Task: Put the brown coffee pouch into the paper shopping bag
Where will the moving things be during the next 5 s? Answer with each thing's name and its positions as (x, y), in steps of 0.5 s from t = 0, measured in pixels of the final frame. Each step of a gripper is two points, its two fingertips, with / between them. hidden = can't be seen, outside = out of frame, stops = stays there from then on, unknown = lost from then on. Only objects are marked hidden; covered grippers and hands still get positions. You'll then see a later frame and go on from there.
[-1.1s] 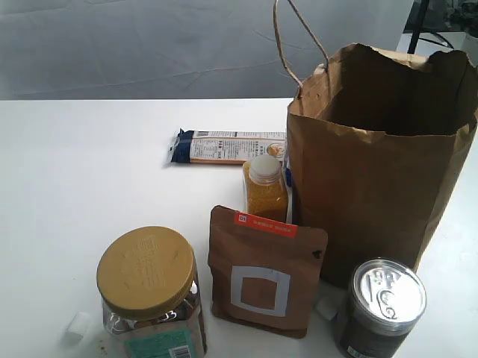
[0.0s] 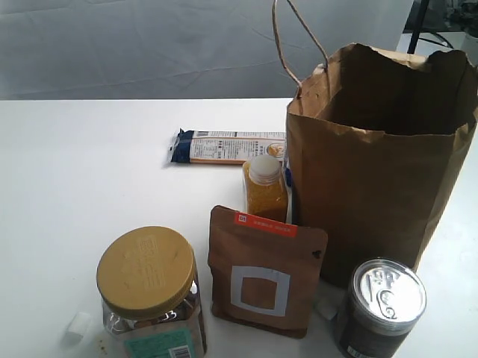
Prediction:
brown coffee pouch: (266, 271) (266, 271) (266, 271) (267, 274) (270, 252) (276, 191) (357, 42) (425, 22) (423, 74) (399, 131) (373, 170)
robot's right gripper: outside (279, 207)/(283, 197) (219, 256)/(245, 202) (219, 279)/(240, 235) (240, 261)/(251, 242) (236, 179)/(251, 158) outside outside (389, 53)/(416, 33) (375, 65)/(425, 35) outside

